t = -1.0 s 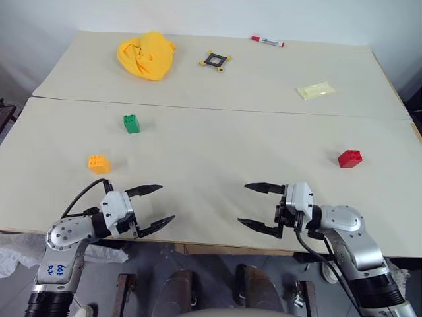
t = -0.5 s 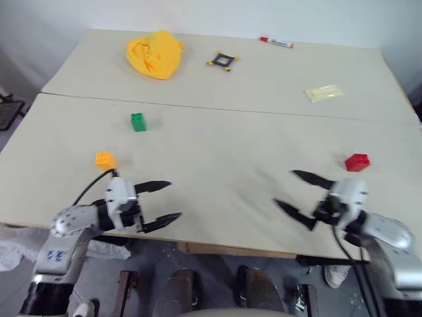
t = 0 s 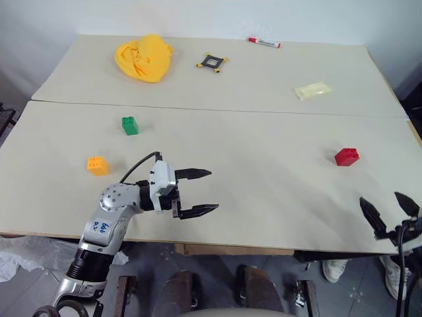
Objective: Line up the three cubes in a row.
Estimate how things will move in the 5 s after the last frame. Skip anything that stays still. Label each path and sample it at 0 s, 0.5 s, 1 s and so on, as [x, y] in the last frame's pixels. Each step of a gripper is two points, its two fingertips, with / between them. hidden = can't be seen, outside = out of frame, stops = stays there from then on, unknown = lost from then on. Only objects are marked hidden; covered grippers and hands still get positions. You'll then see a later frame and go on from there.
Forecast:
red toy block: [347, 157] [355, 161] [345, 159] [279, 158] [260, 163] [260, 166] [258, 167] [262, 167] stops
green toy block: [130, 125] [137, 123] [136, 123] [134, 124] [134, 123] [135, 123] [131, 124] [136, 122] [157, 129] [198, 148] [216, 162]
left gripper: [212, 172]/[219, 205] [210, 175]/[218, 206] [200, 170]/[210, 201] [187, 177]/[197, 207] [140, 186]/[159, 205] [68, 195]/[101, 197] [111, 118]/[143, 120] [119, 112]/[148, 113] [150, 124]/[169, 129] [197, 140]/[205, 152] [219, 153]/[220, 168]
right gripper: [395, 192]/[361, 197] [378, 158]/[347, 163] [351, 153]/[333, 159] [279, 152]/[272, 166] [262, 150]/[255, 172] [264, 145]/[256, 176] [272, 139]/[258, 168] [270, 139]/[256, 168] [273, 145]/[258, 173] [289, 154]/[273, 181] [305, 160]/[287, 187]

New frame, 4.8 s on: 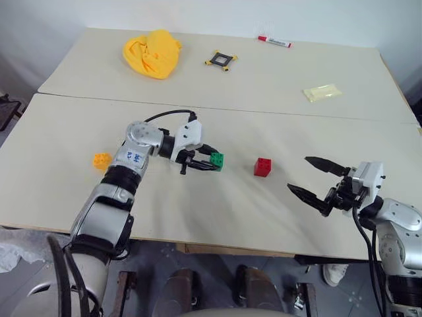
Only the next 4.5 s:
red toy block: [262, 167] [265, 168] [264, 167] [253, 165] [262, 167] [259, 167] [258, 166] stops
yellow toy block: [103, 162] [106, 161] [105, 162] [93, 168] [104, 161] [100, 164] [114, 163] [153, 159] [170, 160] [168, 162]
left gripper: [218, 153]/[220, 168] [219, 155]/[221, 169] [222, 154]/[222, 174] [152, 119]/[166, 149] [42, 199]/[77, 201] [73, 176]/[106, 173] [104, 163]/[130, 162] [150, 154]/[162, 166] [173, 151]/[177, 170] [151, 152]/[157, 177]
right gripper: [305, 158]/[287, 184] [305, 164]/[287, 190] [303, 171]/[288, 197] [264, 154]/[253, 186] [237, 151]/[231, 191] [233, 156]/[230, 195] [239, 159]/[234, 196] [256, 160]/[246, 194] [267, 161]/[254, 194] [279, 155]/[269, 188]

